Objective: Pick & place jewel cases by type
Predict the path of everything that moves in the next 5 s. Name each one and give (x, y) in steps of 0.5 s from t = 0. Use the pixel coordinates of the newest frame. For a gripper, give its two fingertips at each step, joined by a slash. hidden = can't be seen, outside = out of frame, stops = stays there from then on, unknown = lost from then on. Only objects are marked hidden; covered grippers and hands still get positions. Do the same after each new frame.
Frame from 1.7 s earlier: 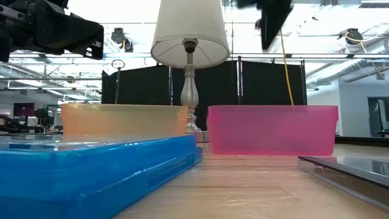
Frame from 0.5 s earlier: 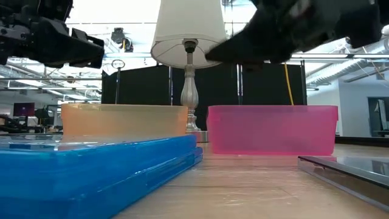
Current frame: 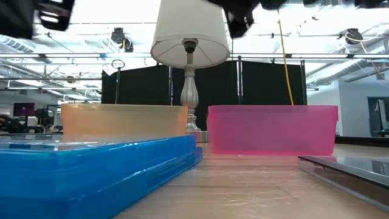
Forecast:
blue Blu-ray case: (84, 161) (84, 161) (84, 161) (84, 161) (84, 161) (84, 161) (85, 161) (91, 162) (98, 163) (99, 129) (97, 73)
left gripper: (22, 38)/(30, 38) (14, 54)/(22, 54) (6, 71)/(13, 70) (1, 94)/(8, 93) (10, 136)/(20, 135) (25, 140)/(37, 139) (26, 140)/(38, 139) (33, 140)/(44, 138) (41, 139)/(51, 138) outside outside
right gripper: (198, 0)/(208, 0) (193, 16)/(201, 19) (188, 31)/(194, 37) (186, 51)/(190, 60) (191, 83)/(201, 101) (187, 105)/(217, 141) (172, 134)/(203, 168) (172, 134)/(202, 167) (171, 134)/(201, 166) (164, 115)/(183, 143) (151, 83)/(153, 104)

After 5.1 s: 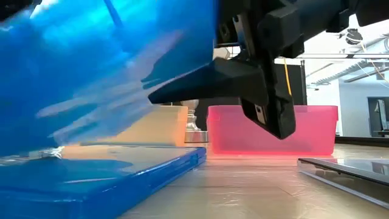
blue Blu-ray case: (97, 66) (102, 49) (127, 41) (154, 35) (153, 58) (144, 86) (136, 98) (127, 107) (125, 108) (122, 113) (128, 114)
right gripper: (149, 79)/(150, 99) (134, 8)/(138, 30) (151, 10)/(155, 25) (170, 18)/(174, 25) (163, 49)/(169, 52) (151, 75)/(158, 78) (142, 88)/(150, 92) (135, 98)/(143, 102) (134, 100)/(142, 103) (144, 104)/(154, 110) (152, 96)/(163, 105)

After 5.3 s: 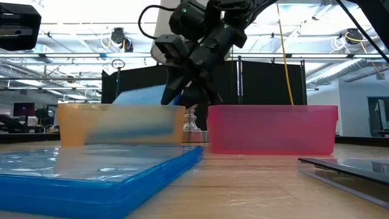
blue Blu-ray case: (132, 113) (118, 132) (112, 139) stops
left gripper: outside outside outside outside outside outside (139, 51)/(152, 47) (250, 36)/(264, 29) (304, 117)/(318, 108) (317, 160)/(329, 150) (311, 164)/(323, 155)
right gripper: (162, 105)/(177, 109) (162, 95)/(173, 102) (171, 77)/(177, 84) (189, 26)/(193, 31) outside outside outside outside outside outside outside

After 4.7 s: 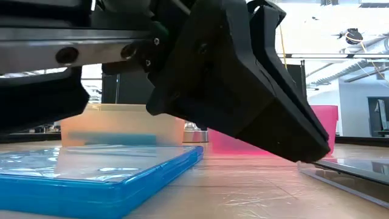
clear and black CD jewel case: (357, 175) (357, 176) (356, 177) (356, 178) (361, 178) (367, 175) (373, 172) (366, 160) (357, 148) (348, 141) (343, 125)
left gripper: (316, 160)/(328, 151) (308, 166)/(320, 157) (297, 180)/(309, 169) (305, 195)/(317, 183) (337, 198)/(349, 188) (355, 203)/(366, 191) (373, 207)/(384, 195) (383, 192)/(388, 179) (388, 170)/(388, 158) (388, 144)/(388, 131) (388, 96)/(388, 84)

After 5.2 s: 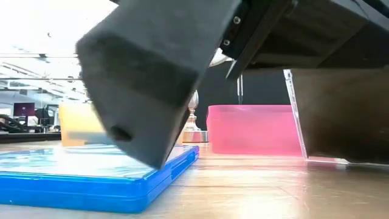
blue Blu-ray case: (91, 175) (91, 175) (91, 175) (90, 174) (89, 174) (84, 172) (77, 172) stops
clear and black CD jewel case: (343, 113) (337, 97) (316, 130) (293, 133) (270, 136) (245, 105) (248, 74) (244, 46) (258, 37) (245, 33) (241, 28)
left gripper: (388, 64)/(388, 52) (286, 103)/(292, 100) (301, 111)/(307, 107) (308, 114)/(314, 109) (314, 117)/(320, 112) (320, 136)/(328, 129) (306, 121)/(315, 115) (260, 63)/(269, 55) (191, 52)/(201, 43) outside outside
right gripper: outside outside outside outside (323, 92)/(324, 130) (296, 96)/(300, 109) (299, 64)/(299, 72) (325, 26)/(323, 36) (349, 8)/(347, 17) (338, 0)/(336, 6) (325, 0)/(323, 4)

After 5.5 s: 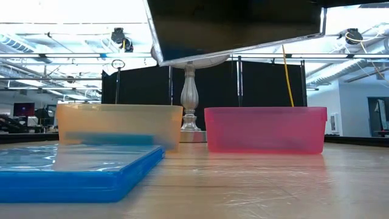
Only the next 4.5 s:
clear and black CD jewel case: (237, 23) (228, 17) (204, 2) (210, 13) (219, 5) hidden hidden hidden hidden hidden
right gripper: (313, 0)/(311, 2) (304, 0)/(303, 4) outside outside outside outside outside outside outside outside

